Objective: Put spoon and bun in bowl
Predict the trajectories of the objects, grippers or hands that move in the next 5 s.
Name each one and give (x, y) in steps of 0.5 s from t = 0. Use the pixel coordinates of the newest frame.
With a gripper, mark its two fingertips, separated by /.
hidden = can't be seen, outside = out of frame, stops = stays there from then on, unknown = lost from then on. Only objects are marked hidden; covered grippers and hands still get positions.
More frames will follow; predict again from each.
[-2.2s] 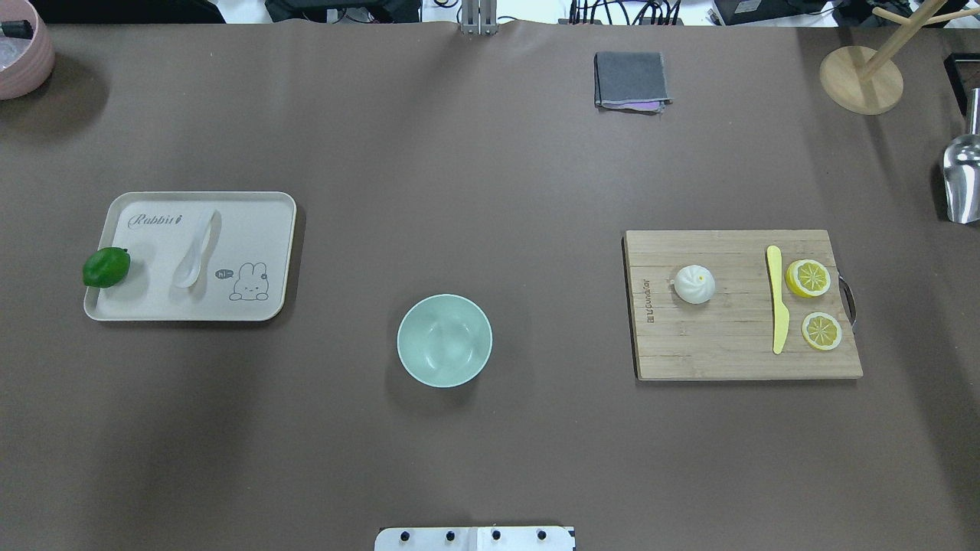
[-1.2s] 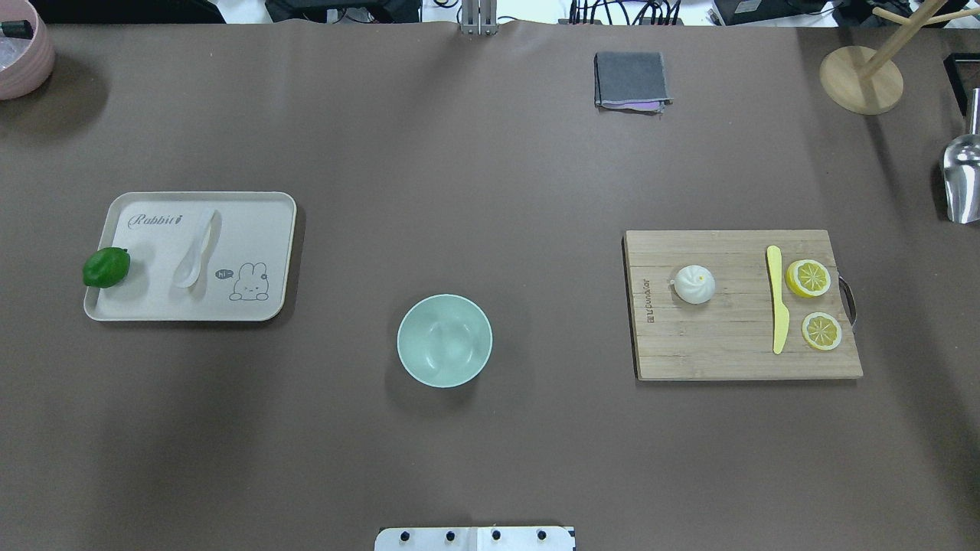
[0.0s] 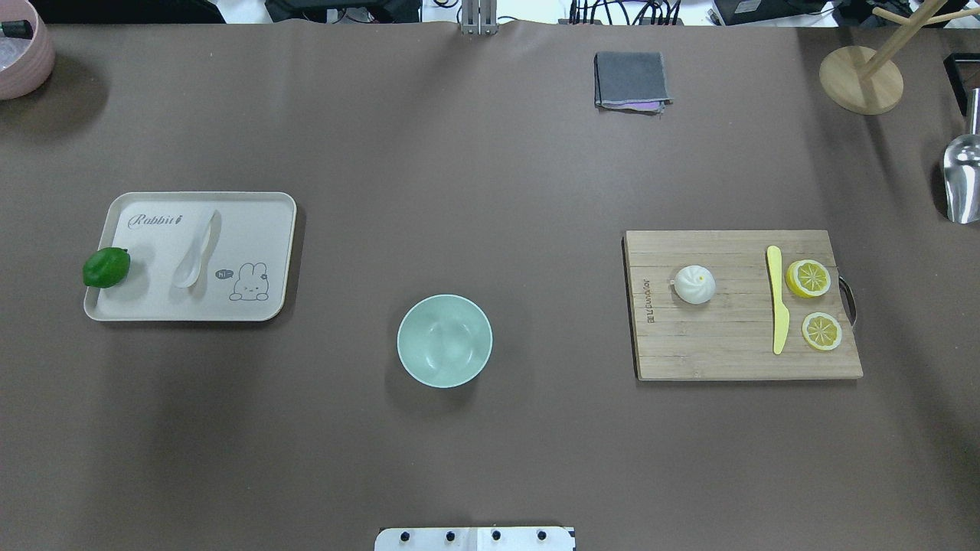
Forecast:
white ceramic spoon: (194, 254) (194, 254) (194, 254) (194, 254) (195, 254) (197, 253) (215, 248) (303, 252) (390, 278) (420, 302) (444, 321)
robot's left gripper: outside outside/(11, 192) (91, 191)/(142, 199) (157, 209)/(208, 216) (179, 226)/(222, 234) (191, 232)/(221, 238) (216, 226)/(225, 227) (303, 220)/(312, 218) (401, 265)/(410, 262) (430, 295)/(438, 293) (433, 314)/(450, 309)
robot's right gripper: outside (917, 221)/(978, 206) (805, 239)/(867, 228) (784, 244)/(845, 234) (782, 245)/(844, 235) (782, 245)/(843, 235) (779, 243)/(841, 234) stops

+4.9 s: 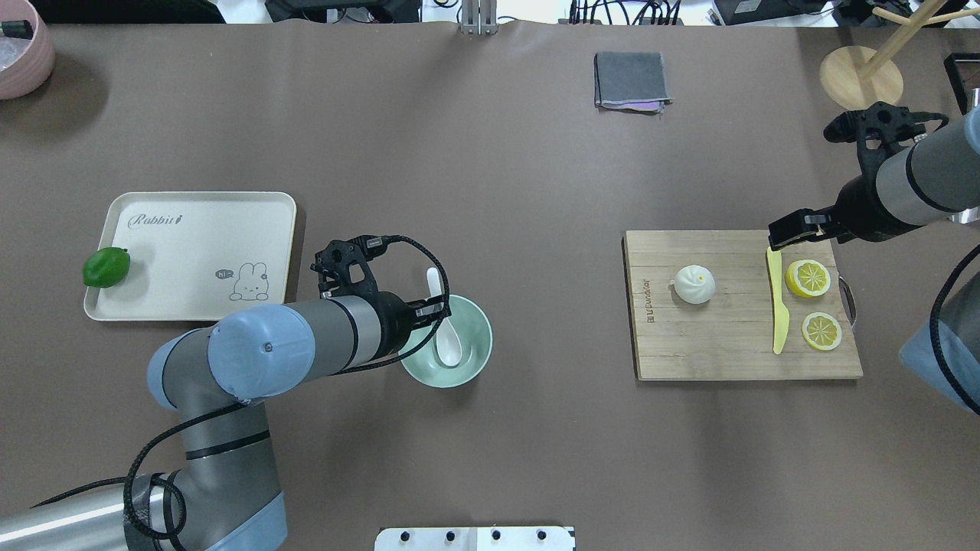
white steamed bun: (694, 283) (694, 283) (694, 283) (694, 283) (695, 284) (698, 285) (672, 282) (596, 294) hidden hidden hidden
robot's left gripper: (436, 312)/(449, 309) (392, 293)/(442, 281) (198, 215)/(250, 218) outside/(49, 204) outside/(22, 207) stops
robot's right gripper: (774, 244)/(836, 236) (772, 243)/(835, 236) (728, 251)/(791, 245) (680, 275)/(740, 266) (663, 284)/(708, 277) (680, 285)/(706, 281) (663, 279)/(675, 277) (564, 294)/(577, 295) (462, 318)/(474, 321) (424, 314)/(471, 323) (412, 301)/(478, 313)

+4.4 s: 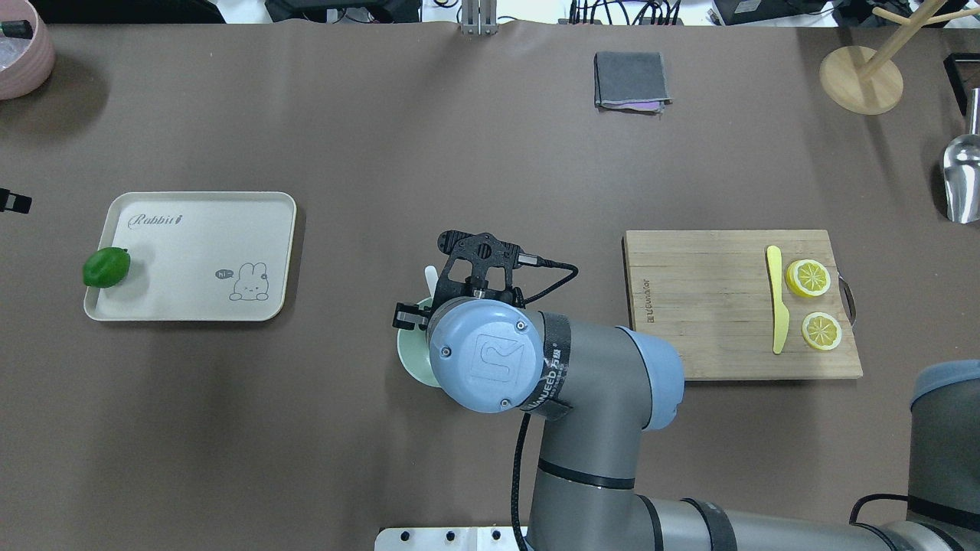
robot's left gripper: outside/(28, 205) outside/(28, 205) outside/(23, 209) outside outside outside outside outside stops
robot's right gripper: (434, 316)/(466, 322) (412, 306)/(477, 318) (438, 265)/(504, 275) (584, 205)/(647, 201) (787, 178)/(850, 166) (970, 226)/outside outside outside outside stops

